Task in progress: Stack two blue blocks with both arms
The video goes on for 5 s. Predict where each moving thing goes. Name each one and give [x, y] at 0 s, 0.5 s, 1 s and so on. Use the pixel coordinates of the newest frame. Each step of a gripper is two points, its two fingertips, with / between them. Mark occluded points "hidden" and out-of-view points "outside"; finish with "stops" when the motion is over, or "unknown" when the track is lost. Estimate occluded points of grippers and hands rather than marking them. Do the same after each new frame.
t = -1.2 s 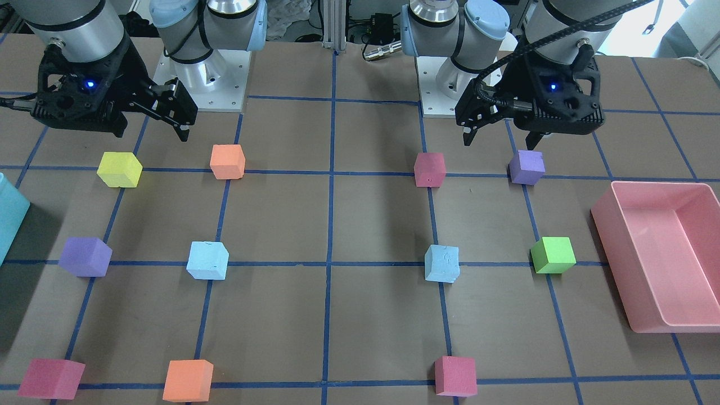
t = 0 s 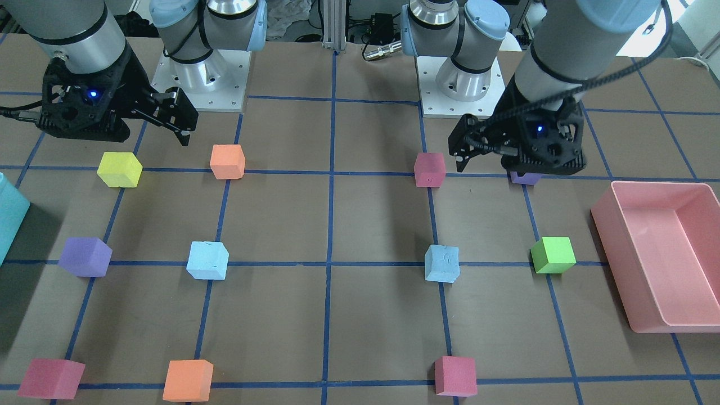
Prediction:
light blue block: [208, 260] [208, 260] [208, 260] [208, 260] [208, 260] [208, 260] [249, 254] [301, 247] [319, 239] [325, 234] [328, 230]
robot's left gripper: [515, 172]/[461, 168] [486, 233]/[440, 230] [469, 253]/[427, 250] [462, 259]/[422, 256] [459, 265]/[422, 262] [452, 267]/[427, 265] [451, 268]/[429, 267] [453, 269]/[430, 267] [455, 271]/[432, 269] [456, 268]/[432, 266] [448, 255]/[423, 252]
robot's right gripper: [186, 143]/[128, 140] [194, 184]/[139, 180] [205, 244]/[156, 241] [219, 264]/[174, 262] [225, 266]/[183, 264] [221, 264]/[193, 262] [258, 262]/[232, 260] [319, 246]/[294, 246] [334, 239]/[309, 240] [338, 233]/[314, 233] [342, 230]/[319, 230]

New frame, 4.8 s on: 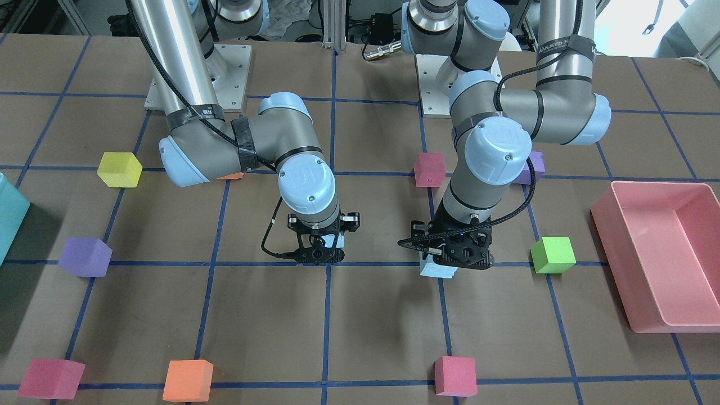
light blue block: [439, 259] [436, 253] [434, 247] [415, 241] [388, 233] [360, 225] [331, 216] stops
robot's left gripper: [450, 260]/[426, 258] [447, 250]/[422, 247] [444, 247]/[419, 244] [433, 242]/[408, 240] [382, 229]/[357, 228] [344, 220]/[320, 219] [340, 220]/[317, 219] [346, 220]/[312, 218] [356, 218]/[311, 215] [438, 211]/[387, 206] [489, 165]/[433, 157]
robot's right gripper: [341, 231]/[317, 231] [342, 230]/[317, 230] [346, 227]/[306, 228] [292, 230]/[246, 227] [222, 205]/[169, 200] [183, 167]/[123, 159] [190, 145]/[131, 138] [188, 162]/[129, 154] [184, 160]/[124, 153] [188, 151]/[128, 145] [191, 147]/[130, 144]

